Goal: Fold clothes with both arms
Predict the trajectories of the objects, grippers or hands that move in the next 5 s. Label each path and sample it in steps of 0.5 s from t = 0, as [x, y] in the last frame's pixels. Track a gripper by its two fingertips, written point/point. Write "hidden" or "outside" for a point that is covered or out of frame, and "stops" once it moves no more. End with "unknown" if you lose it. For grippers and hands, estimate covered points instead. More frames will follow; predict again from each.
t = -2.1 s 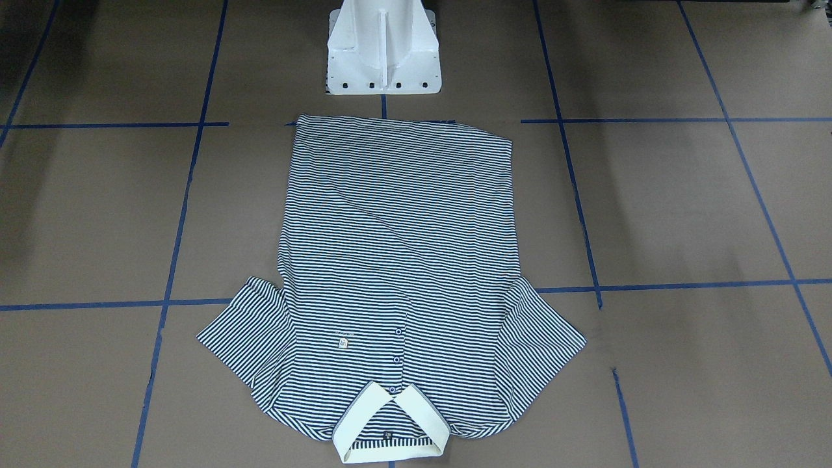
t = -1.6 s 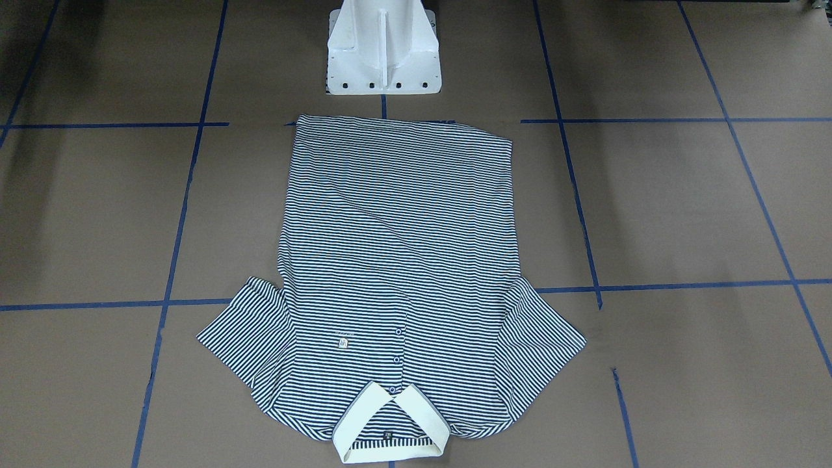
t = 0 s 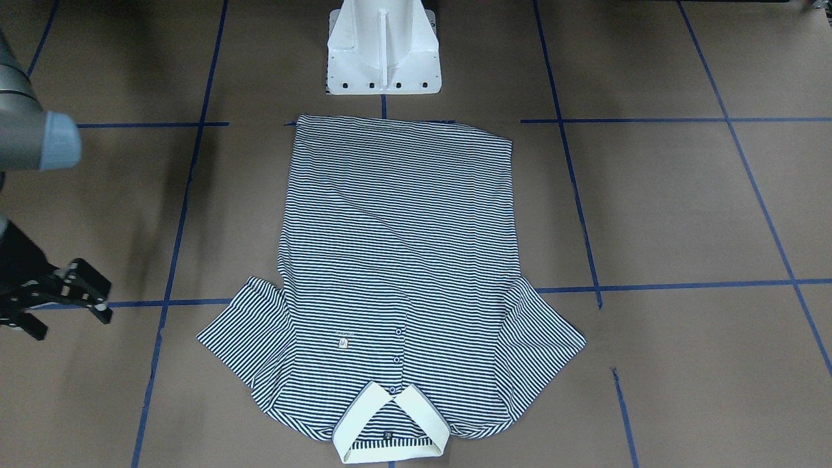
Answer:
robot's left gripper: outside outside outside outside outside outside outside outside outside outside outside/[815, 200]
robot's right gripper: [109, 321]/[47, 336] [199, 332]/[159, 338] [212, 337]/[183, 341] [216, 337]/[189, 340] [214, 338]/[201, 340] [215, 337]/[214, 337] [270, 327]/[269, 327] [345, 324]/[344, 324] [359, 318]/[359, 318] [372, 323]/[345, 320] [350, 324]/[293, 326]

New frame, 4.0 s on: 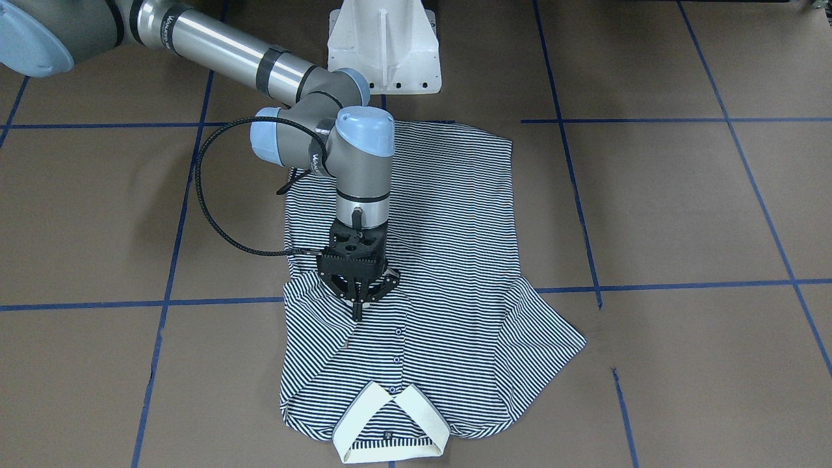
robot's left gripper: outside outside outside/[819, 198] [804, 257]/[753, 240] [686, 307]/[648, 302] [628, 342]/[593, 342] [602, 346]/[569, 345] [591, 345]/[564, 344] [574, 342]/[565, 342] [541, 344]/[540, 344] [476, 339]/[475, 339]
robot's right gripper: [359, 318]/[359, 318] [370, 323]/[347, 320] [358, 325]/[301, 326] [196, 306]/[132, 322] [109, 297]/[43, 319] stops

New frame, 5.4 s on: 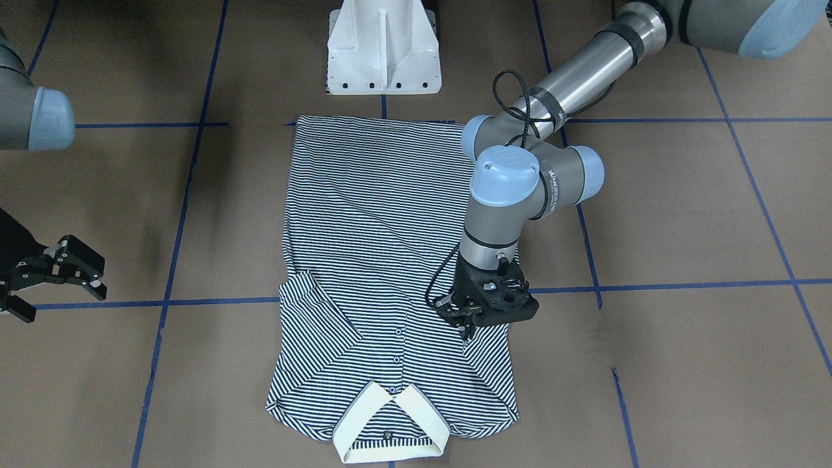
robot's left gripper: [464, 332]/[449, 333] [482, 297]/[433, 294] [500, 238]/[453, 228] [503, 183]/[461, 173] [515, 154]/[480, 150] [519, 148]/[486, 145] [511, 142]/[481, 139] [499, 142]/[486, 141] [489, 140]/[489, 140] stops
robot's right gripper: [104, 296]/[38, 317] [169, 270]/[108, 285] [289, 199]/[240, 204] [335, 137]/[296, 137] [326, 126]/[293, 125] [327, 125]/[293, 124] [327, 125]/[292, 124] [326, 126]/[292, 125] [324, 130]/[293, 128] [316, 131]/[303, 130] [306, 130]/[306, 130]

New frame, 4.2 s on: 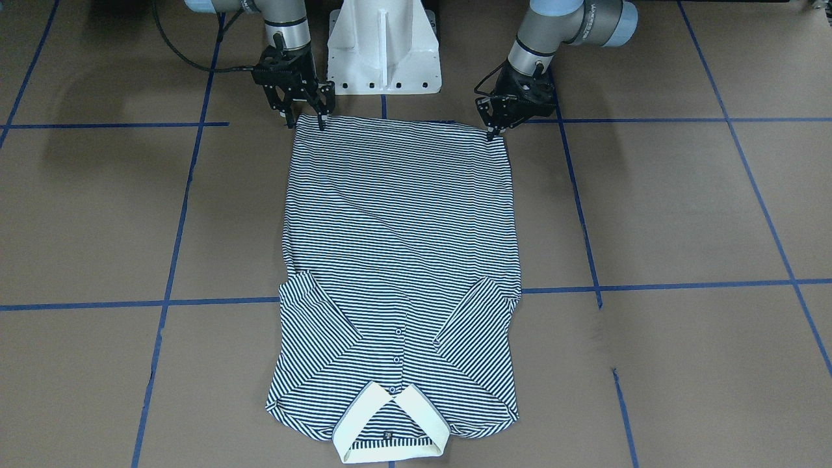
striped polo shirt: [398, 283] [397, 283] [397, 283] [397, 283] [397, 283] [397, 283] [397, 283] [395, 262] [393, 217] [396, 224] [399, 244]
robot's left gripper: [489, 140]/[488, 140] [487, 140]/[486, 140] [483, 133]/[483, 133] [483, 124]/[483, 124] [483, 125]/[483, 124] [483, 124]/[482, 124] [483, 124]/[482, 124] [481, 120]/[480, 120] [483, 68]/[482, 68] [485, 51]/[485, 51] [508, 145]/[508, 145]
robot's right gripper: [322, 131]/[295, 129] [311, 130]/[309, 130] [296, 122]/[296, 122] [296, 114]/[295, 114] [313, 117]/[301, 116] [309, 126]/[298, 124] [306, 128]/[299, 128] [301, 118]/[300, 118] [274, 61]/[273, 61] [270, 60]/[269, 60] [269, 147]/[268, 147]

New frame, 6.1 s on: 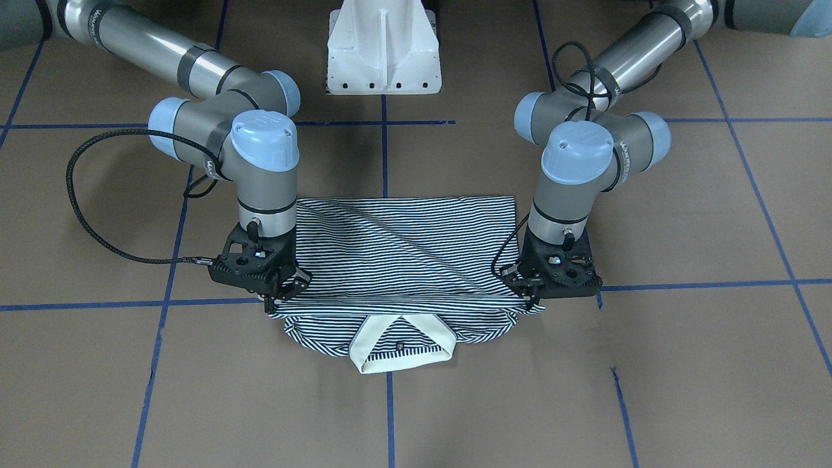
striped polo shirt: [403, 276] [402, 276] [402, 276] [402, 276] [402, 276] [404, 276] [409, 277] [421, 283] [456, 309] [492, 334] [498, 336]
robot's left gripper: [531, 305]/[530, 305] [531, 311]/[523, 311] [560, 277]/[513, 273] [554, 229]/[513, 224] [522, 215]/[505, 213] [512, 209]/[496, 207] [503, 206]/[503, 206] [550, 242]/[550, 241] [615, 345]/[615, 345] [654, 412]/[652, 412] [678, 398]/[624, 390]
robot's right gripper: [273, 309]/[272, 309] [281, 315]/[267, 312] [281, 314]/[229, 313] [258, 307]/[200, 311] [254, 307]/[197, 311] [252, 307]/[195, 311] [251, 307]/[194, 311] [251, 308]/[193, 311] [249, 308]/[192, 311] [249, 310]/[191, 312] [315, 324]/[273, 319]

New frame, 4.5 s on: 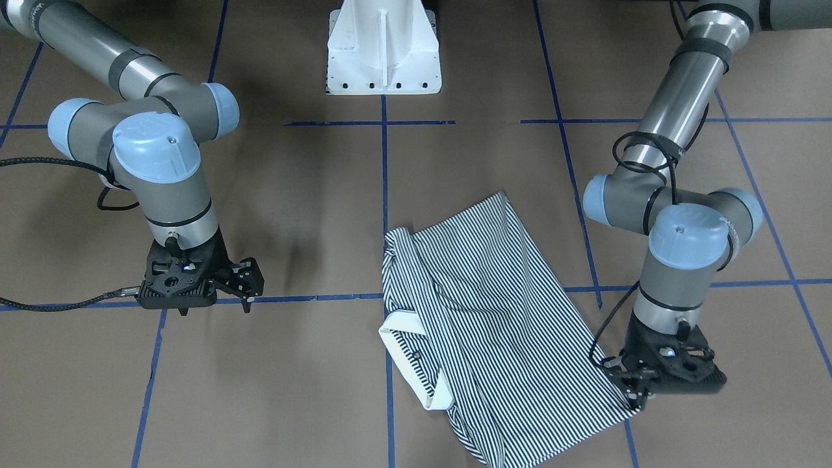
striped polo shirt: [494, 335] [498, 336] [501, 337] [499, 336] [491, 335] [475, 330] [431, 307] [387, 285] [382, 283] stops
robot's left gripper: [657, 412]/[652, 411] [678, 397]/[623, 389] [678, 394]/[620, 385] [677, 393]/[619, 383] [676, 393]/[618, 383] [674, 388]/[616, 378] [671, 385]/[613, 374] [666, 383]/[609, 372] [664, 382]/[607, 372] stops
robot's right gripper: [250, 310]/[193, 312] [321, 327]/[281, 321] [407, 337]/[377, 328] [412, 335]/[390, 328] [401, 335]/[395, 333] [369, 313]/[367, 313] [323, 269]/[321, 268] [290, 243]/[288, 243] [295, 233]/[275, 233] [320, 202]/[275, 201] [352, 169]/[307, 172]

